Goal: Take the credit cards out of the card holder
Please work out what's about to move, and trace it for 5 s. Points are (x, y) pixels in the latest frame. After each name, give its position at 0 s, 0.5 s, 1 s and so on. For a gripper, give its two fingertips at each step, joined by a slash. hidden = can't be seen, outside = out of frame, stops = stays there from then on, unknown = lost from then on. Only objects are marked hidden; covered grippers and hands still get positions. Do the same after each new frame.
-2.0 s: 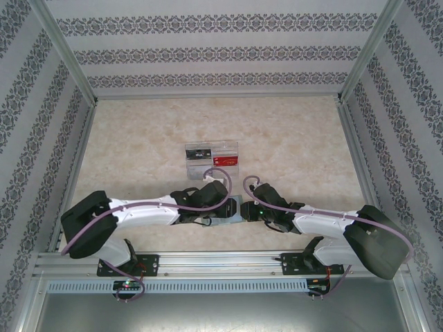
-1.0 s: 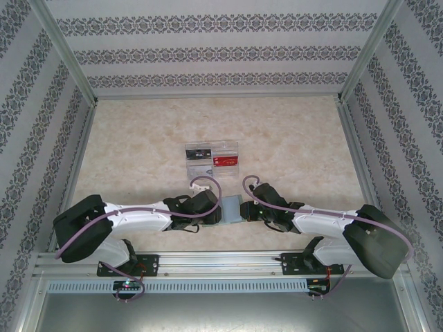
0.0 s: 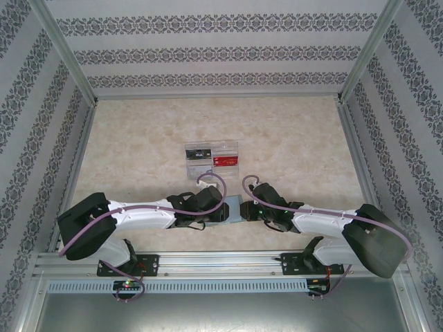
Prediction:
robot's left gripper: (215, 211)/(226, 211) (207, 211)/(219, 211) (206, 213)/(217, 212) (215, 211)/(226, 212) (211, 209)/(223, 209) (206, 212)/(218, 212) (206, 213)/(217, 213) (210, 212)/(222, 213) (211, 212)/(224, 213) (213, 211)/(226, 212) (212, 209)/(232, 211)

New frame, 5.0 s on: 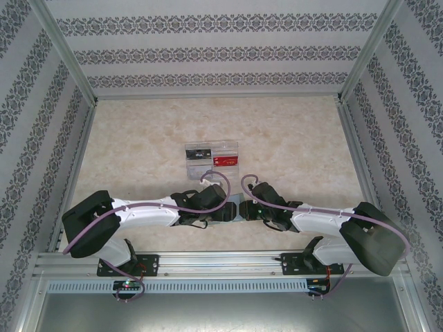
robot's left gripper: (212, 209)/(232, 211) (213, 208)/(235, 210) (216, 208)/(238, 210) (224, 207)/(245, 209) (233, 206)/(248, 208) (210, 209)/(216, 210) stops
robot's right gripper: (240, 209)/(244, 209) (240, 209)/(244, 208) (250, 204)/(257, 205) (250, 206)/(258, 207) (250, 206)/(257, 207) (236, 201)/(240, 201) (225, 205)/(228, 205) (225, 208)/(229, 208) (225, 209)/(228, 209) (225, 208)/(228, 208) (228, 207)/(231, 207)

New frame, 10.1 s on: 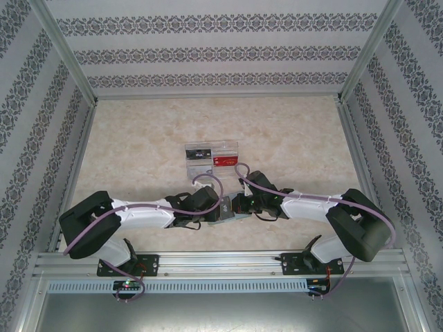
black VIP card: (226, 207) (226, 207) (227, 206) (228, 206) (229, 206) (230, 205) (238, 202) (241, 194) (233, 181) hidden hidden
robot's left gripper: (211, 211)/(217, 211) (214, 209)/(216, 209) (214, 209)/(215, 209) (215, 209)/(215, 209) (215, 209)/(215, 209) (215, 209)/(215, 209) (215, 209)/(215, 209) (212, 208)/(216, 208) (183, 196)/(207, 195) (154, 201)/(176, 199) (147, 206)/(169, 203)
robot's right gripper: (232, 206)/(233, 206) (232, 205)/(233, 205) (235, 205)/(237, 205) (232, 204)/(236, 204) (233, 204)/(233, 204) (237, 203)/(237, 203) (245, 201)/(246, 201) (249, 193)/(250, 193) (234, 177)/(234, 177) (205, 165)/(205, 164) (203, 159)/(203, 159)

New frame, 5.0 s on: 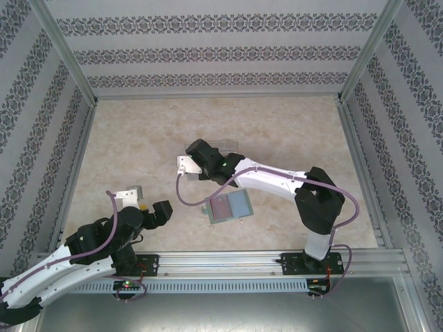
robot's left gripper: (147, 206)/(169, 203) (145, 207)/(167, 204) (144, 207)/(167, 204) (144, 208)/(167, 204) (144, 208)/(167, 205) (154, 207)/(176, 205) (182, 206)/(198, 206) (201, 206)/(214, 206) (208, 207)/(220, 207) (208, 209)/(218, 208) (205, 210)/(216, 209)
robot's right gripper: (203, 159)/(203, 158) (199, 156)/(199, 156) (199, 154)/(199, 153) (201, 153)/(202, 147) (203, 146)/(204, 140) (225, 141)/(229, 138) (250, 187)/(250, 187) (250, 202)/(254, 202) (243, 206)/(247, 206) (240, 209)/(244, 209) (241, 209)/(244, 209)

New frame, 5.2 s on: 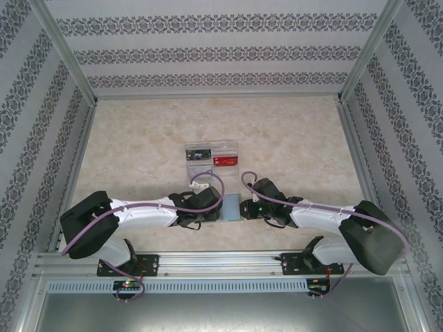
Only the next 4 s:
robot's left gripper: (205, 211)/(215, 210) (208, 211)/(220, 211) (214, 209)/(228, 209) (227, 204)/(239, 205) (218, 202)/(226, 202) (205, 208)/(207, 208) stops
robot's right gripper: (241, 209)/(244, 209) (241, 209)/(244, 209) (241, 209)/(244, 209) (242, 205)/(246, 204) (241, 202)/(245, 202) (226, 204)/(228, 204) (221, 205)/(224, 205) stops

